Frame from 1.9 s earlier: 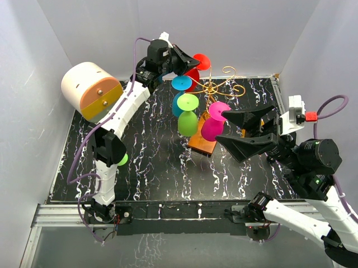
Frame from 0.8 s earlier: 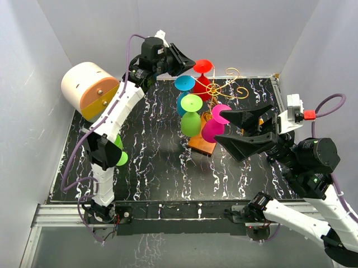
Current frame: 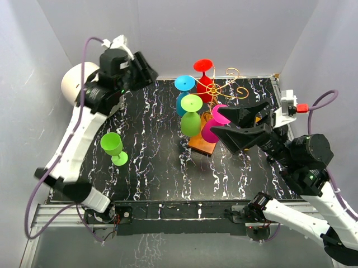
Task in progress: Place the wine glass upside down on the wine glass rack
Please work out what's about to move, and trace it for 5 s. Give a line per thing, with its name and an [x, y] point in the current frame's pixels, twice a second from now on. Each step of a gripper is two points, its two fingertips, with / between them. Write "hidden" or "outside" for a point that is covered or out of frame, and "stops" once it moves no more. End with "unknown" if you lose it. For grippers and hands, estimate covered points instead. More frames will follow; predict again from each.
green wine glass: [114, 149] [114, 149] [114, 149] [114, 149] [114, 142] [112, 125] [111, 94] [121, 68] [131, 63] [135, 64] [140, 66]
robot's left gripper: [147, 78]/[156, 74] [111, 133]/[133, 126] [112, 141]/[127, 137] [115, 143]/[122, 140] [120, 142]/[120, 141] [117, 127]/[117, 126] [107, 90]/[107, 90] [113, 67]/[113, 67] [124, 68]/[124, 68] [126, 68]/[126, 68] [129, 70]/[129, 70]
robot's right gripper: [210, 125]/[217, 108] [197, 116]/[205, 107] [193, 116]/[202, 109] [191, 118]/[198, 108] [190, 119]/[196, 109] [184, 116]/[190, 108] [174, 106]/[180, 105] [167, 92]/[168, 93] [161, 62]/[158, 69] [159, 56]/[156, 64] [154, 53]/[153, 58]

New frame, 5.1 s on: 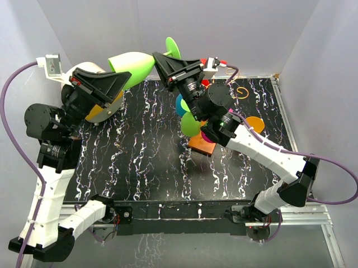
green wine glass: [141, 66] [141, 68] [149, 79] [161, 96] [160, 117] [157, 121] [156, 122] [156, 125] [156, 121] [153, 116] [149, 111]
robot's left gripper: [129, 71]/[129, 71] [128, 75]/[130, 77] [119, 93]/[128, 97] [108, 93]/[118, 99] [136, 87]/[136, 90] [143, 95]/[140, 90] [146, 104]/[144, 99] [145, 109]/[145, 107] [148, 107]/[148, 107] [139, 99]/[139, 99] [138, 99]/[138, 99]
robot's right gripper: [154, 54]/[154, 57] [156, 53]/[156, 54] [165, 62]/[166, 63] [173, 80]/[174, 79] [161, 109]/[162, 107] [153, 116]/[154, 114] [152, 118]/[153, 116] [150, 121]/[151, 119] [149, 122]/[152, 114] [159, 119]/[170, 106] [148, 95]/[158, 95]

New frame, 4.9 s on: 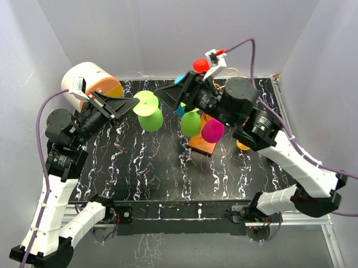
green wine glass: [149, 111] [148, 112] [149, 112] [148, 103] [153, 72] [197, 33] [227, 36] [224, 57] [222, 73] [224, 79] [229, 83]
robot's left gripper: [138, 99]/[138, 99] [139, 100]/[139, 100] [139, 100]/[139, 100] [137, 105]/[139, 96] [122, 107]/[125, 99] [123, 110]/[127, 102] [126, 113]/[131, 104] [126, 112]/[132, 104] [126, 113]/[132, 104] [125, 113]/[131, 104] [123, 113]/[130, 103]
robot's right gripper: [156, 91]/[167, 90] [151, 96]/[154, 96] [151, 98]/[153, 98] [149, 94]/[150, 95] [157, 58]/[158, 59] [209, 22]/[209, 22] [237, 25]/[237, 26] [233, 47]/[233, 48] [228, 59]/[229, 60] [229, 66]/[229, 67] [236, 69]/[236, 70]

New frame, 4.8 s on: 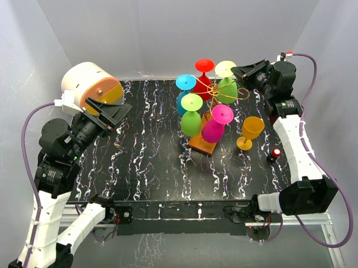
green wine glass: [227, 83] [233, 83] [239, 83] [240, 82] [233, 85] [229, 85] stops
robot's left gripper: [124, 114]/[130, 105] [123, 112]/[130, 103] [125, 108]/[134, 99] [125, 108]/[135, 99] [125, 108]/[135, 99] [125, 108]/[135, 99] [126, 110]/[137, 102] [129, 110]/[141, 104] [130, 111]/[142, 106] [134, 109]/[146, 108] [137, 104]/[148, 107]
robot's right gripper: [233, 68]/[234, 69] [243, 71]/[243, 71] [243, 70]/[243, 71] [245, 67]/[245, 67] [240, 66]/[242, 70] [238, 64]/[246, 75] [256, 68]/[267, 78] [266, 113]/[280, 123] [262, 126]/[270, 131] [261, 128]/[264, 130] [268, 127]/[269, 127]

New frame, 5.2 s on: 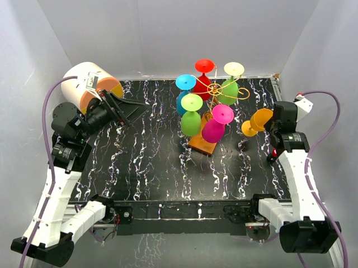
orange wine glass: [258, 122] [279, 100] [278, 89] [269, 77] [261, 75] [254, 78] [249, 77] [247, 77] [244, 77] [236, 81] [217, 91]
robot's left gripper: [141, 102]/[149, 105] [150, 90]/[151, 90] [176, 81]/[176, 80] [213, 77]/[214, 73] [239, 80]/[240, 72] [242, 69]/[241, 63] [240, 59]/[240, 58] [240, 56]/[240, 53] [240, 53]/[240, 53] [231, 53]/[231, 52] [221, 65]/[222, 66]
robot's right gripper: [273, 123]/[274, 124] [296, 105]/[297, 106] [293, 95]/[294, 96] [294, 81]/[295, 82] [286, 77]/[287, 77] [276, 80]/[277, 80] [267, 85]/[268, 85] [264, 87]/[265, 87] [262, 88]/[264, 87] [254, 94]/[269, 90] [268, 85]/[281, 87]

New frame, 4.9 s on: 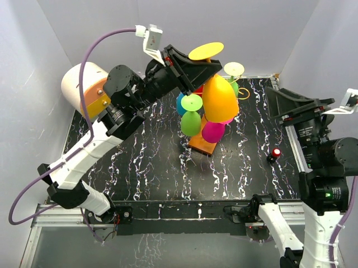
orange wine glass: [217, 88] [218, 111] [215, 105] [218, 103] [221, 103] [224, 98] [231, 85] [259, 81] [269, 89] [263, 95] [255, 94]
robot's left gripper: [220, 63]/[221, 64] [230, 97]/[230, 98] [226, 96]/[226, 98] [230, 97]/[230, 99] [232, 97]/[232, 99] [236, 90]/[237, 100] [224, 82]/[230, 109] [199, 95]/[207, 121] [179, 117]/[192, 134] [177, 129]/[191, 137] [173, 128]/[188, 134]
robot's right gripper: [267, 86]/[280, 87] [267, 75]/[273, 77] [242, 75]/[241, 81] [243, 81]/[241, 85] [239, 85]/[237, 89] [237, 87]/[237, 88] [244, 77]/[244, 78] [267, 79]/[267, 79] [270, 83]/[271, 84] [260, 84]/[261, 85] [257, 78]/[258, 79]

